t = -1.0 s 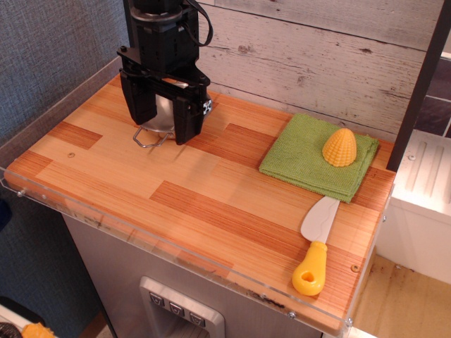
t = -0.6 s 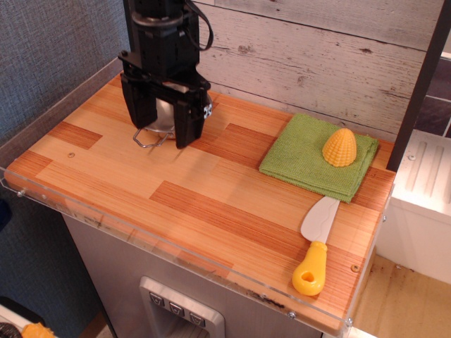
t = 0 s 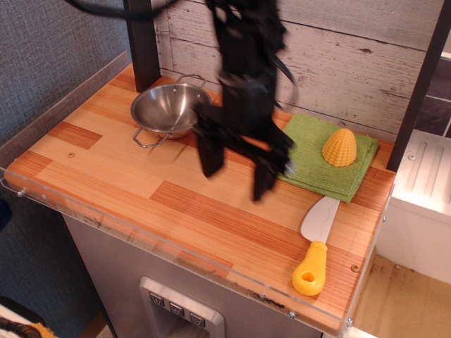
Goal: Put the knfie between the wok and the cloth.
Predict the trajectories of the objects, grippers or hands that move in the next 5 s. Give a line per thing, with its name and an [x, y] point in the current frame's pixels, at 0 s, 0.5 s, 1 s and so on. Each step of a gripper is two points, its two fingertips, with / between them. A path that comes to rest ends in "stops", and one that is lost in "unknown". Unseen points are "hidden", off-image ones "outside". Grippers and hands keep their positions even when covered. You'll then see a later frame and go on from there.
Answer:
toy knife with yellow handle: [315, 246] [315, 246] [315, 246] [318, 248] [331, 255] [304, 237] [277, 198] [249, 159] [245, 146] [234, 146] [231, 151]
black robot gripper: [209, 175]/[257, 200] [254, 218]/[305, 248] [274, 232]/[328, 264] [289, 257]/[336, 288] [308, 266]/[335, 287] [281, 247]/[307, 268] [255, 207]/[279, 225] [229, 167]/[252, 181] [226, 153]/[247, 166] [215, 155]/[237, 166] [208, 157]/[236, 171]

